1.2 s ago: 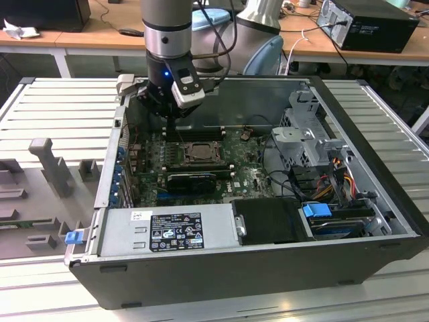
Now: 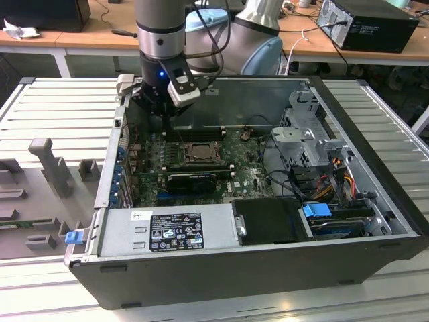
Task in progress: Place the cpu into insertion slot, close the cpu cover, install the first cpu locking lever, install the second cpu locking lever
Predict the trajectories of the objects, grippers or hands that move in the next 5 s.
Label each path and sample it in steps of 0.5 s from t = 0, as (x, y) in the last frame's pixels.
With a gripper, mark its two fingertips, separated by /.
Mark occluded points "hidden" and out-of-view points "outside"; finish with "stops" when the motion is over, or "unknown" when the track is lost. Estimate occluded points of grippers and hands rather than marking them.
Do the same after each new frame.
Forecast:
first metal CPU locking lever: (180, 135) (181, 135) (182, 135) (183, 134) (185, 135) (188, 135) (192, 136) (195, 136) stops
gripper: (166, 130)/(166, 130) (168, 127)/(168, 127) (173, 128)/(172, 128) (176, 128)/(176, 128) (181, 128)/(180, 128) (184, 128)/(183, 128) (185, 128)/(185, 128) (188, 130)/(188, 130) (195, 133)/(194, 133) (198, 134)/(198, 134) (201, 135)/(201, 135)

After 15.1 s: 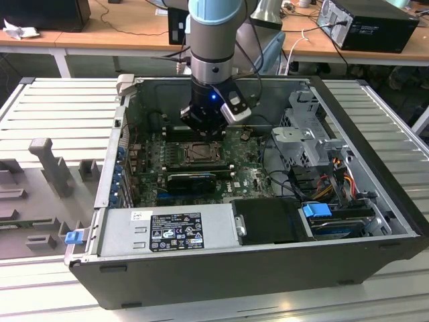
gripper: (208, 143)/(208, 143) (208, 141)/(208, 142) (208, 140)/(208, 140) (208, 140)/(208, 140) (209, 142)/(209, 142) (209, 142)/(209, 142) (209, 144)/(209, 144) (210, 146)/(209, 146) (210, 146)/(209, 146) (210, 152)/(210, 152) (210, 155)/(210, 155)

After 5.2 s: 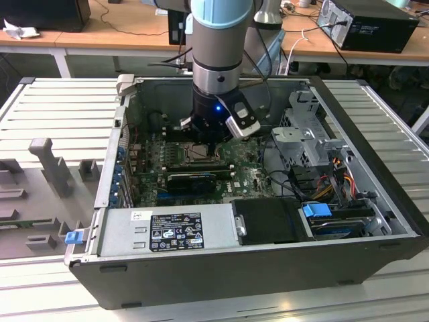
gripper: (211, 157)/(210, 157) (205, 159)/(205, 159) (199, 158)/(199, 158) (197, 158)/(197, 158) (194, 159)/(194, 159) (194, 159)/(193, 159) (192, 159)/(191, 160) (189, 162)/(188, 162) (188, 165)/(188, 165) (187, 165)/(186, 165) (185, 166)/(184, 166)

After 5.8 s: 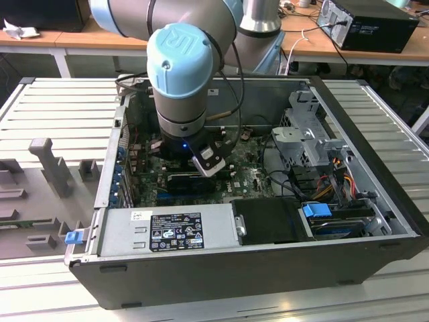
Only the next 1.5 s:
gripper: (184, 165)/(184, 165) (182, 163)/(181, 163) (181, 159)/(181, 159) (181, 156)/(181, 156)

